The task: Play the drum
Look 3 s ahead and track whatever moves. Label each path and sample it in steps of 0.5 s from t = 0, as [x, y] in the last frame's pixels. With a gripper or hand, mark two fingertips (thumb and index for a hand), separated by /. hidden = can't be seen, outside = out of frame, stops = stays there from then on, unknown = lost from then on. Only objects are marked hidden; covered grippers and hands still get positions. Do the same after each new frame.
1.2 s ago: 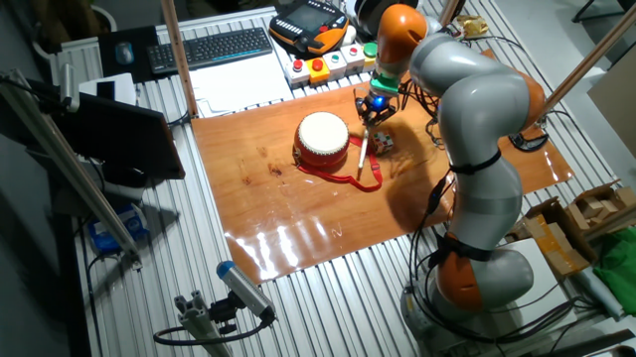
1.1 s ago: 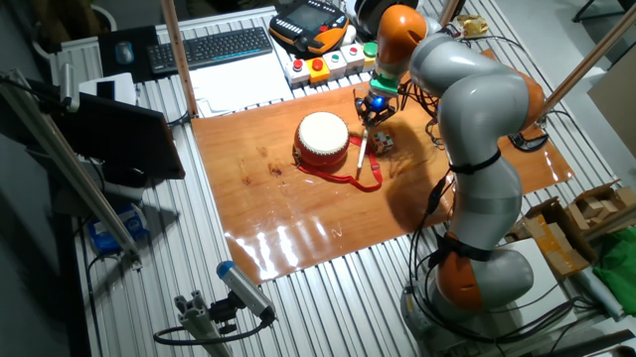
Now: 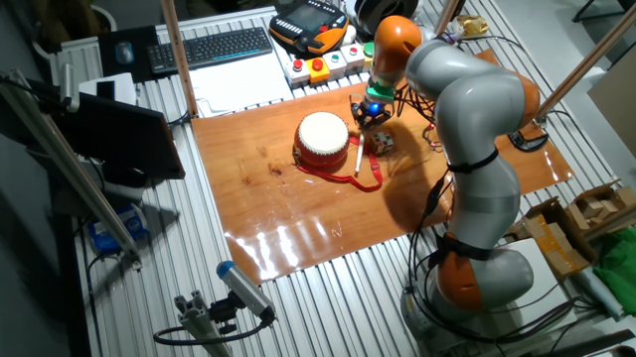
human hand: outside outside outside outside outside [211, 17]/[221, 18] [227, 33]/[237, 32]
gripper: [359, 127]/[363, 128] [358, 128]/[363, 129] [357, 126]/[365, 128] [365, 121]/[370, 122] [378, 119]/[378, 119] [383, 120]/[383, 120] [390, 113]/[390, 113]

